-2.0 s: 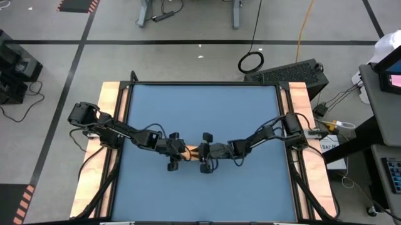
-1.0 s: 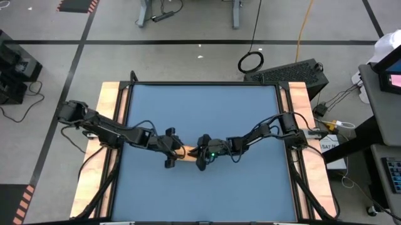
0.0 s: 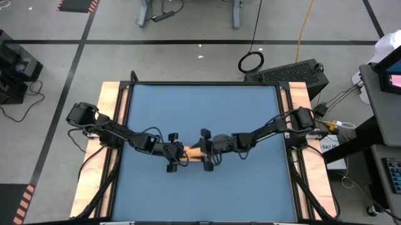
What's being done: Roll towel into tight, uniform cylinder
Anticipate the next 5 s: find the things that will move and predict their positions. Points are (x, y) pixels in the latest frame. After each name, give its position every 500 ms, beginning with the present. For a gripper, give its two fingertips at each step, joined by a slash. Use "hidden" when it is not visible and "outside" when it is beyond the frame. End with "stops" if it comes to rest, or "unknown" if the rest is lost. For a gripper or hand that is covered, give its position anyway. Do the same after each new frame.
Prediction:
robot's right gripper: (190, 155)/(190, 147) (187, 157)/(187, 157) (187, 153)/(187, 153) (189, 153)/(189, 153) (189, 153)/(189, 153) (188, 152)/(188, 152) (187, 148)/(187, 148) (187, 149)/(187, 149) (187, 149)/(187, 149) (187, 148)/(187, 148) (187, 154)/(187, 154)

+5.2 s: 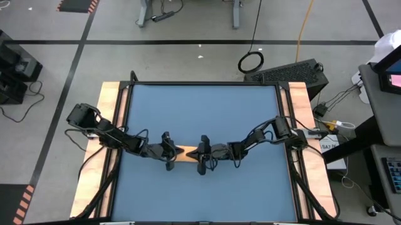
robot's left gripper: (182, 152)/(183, 152) (185, 154)/(185, 154) (184, 153)/(184, 154) (185, 154)/(185, 155) (184, 154)/(184, 154) (182, 148)/(182, 148) (174, 140)/(174, 140) (176, 133)/(176, 134) (176, 136)/(176, 136) (172, 137)/(172, 137) (170, 137)/(170, 137)
robot's right gripper: (188, 155)/(188, 155) (187, 155)/(187, 155) (186, 154)/(186, 154) (187, 151)/(187, 151) (185, 150)/(185, 150) (192, 145)/(192, 145) (213, 140)/(213, 140) (235, 136)/(235, 136) (239, 134)/(239, 134) (242, 135)/(242, 135) (246, 136)/(246, 136)

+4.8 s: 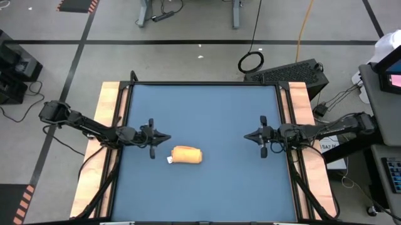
robot's left gripper: (171, 137)/(172, 137) (168, 136)/(168, 137) (162, 134)/(162, 135) (158, 136)/(158, 136) stops
robot's right gripper: (243, 137)/(243, 137) (248, 136)/(248, 136) (250, 137)/(250, 137) (252, 137)/(252, 137) (252, 138)/(252, 138) (252, 134)/(252, 134) stops

